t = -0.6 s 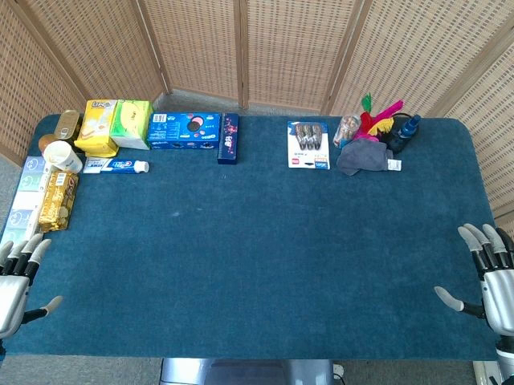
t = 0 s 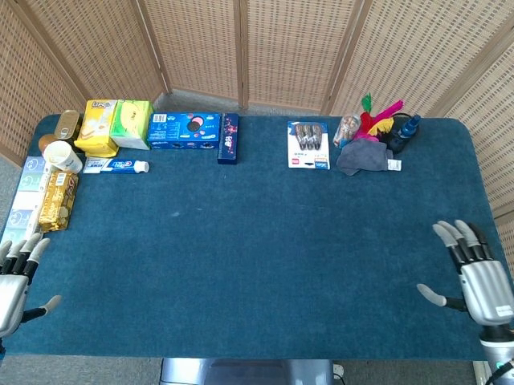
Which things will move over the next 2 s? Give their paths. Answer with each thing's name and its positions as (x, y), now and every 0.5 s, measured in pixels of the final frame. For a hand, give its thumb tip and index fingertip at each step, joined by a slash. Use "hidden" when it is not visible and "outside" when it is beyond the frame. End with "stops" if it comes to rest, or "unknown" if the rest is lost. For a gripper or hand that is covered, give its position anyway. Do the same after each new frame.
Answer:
right robot hand: (418, 286)/(434, 226) (350, 278)/(343, 222) (281, 285)/(254, 251) (248, 302)/(219, 280) (239, 290)/(211, 274)

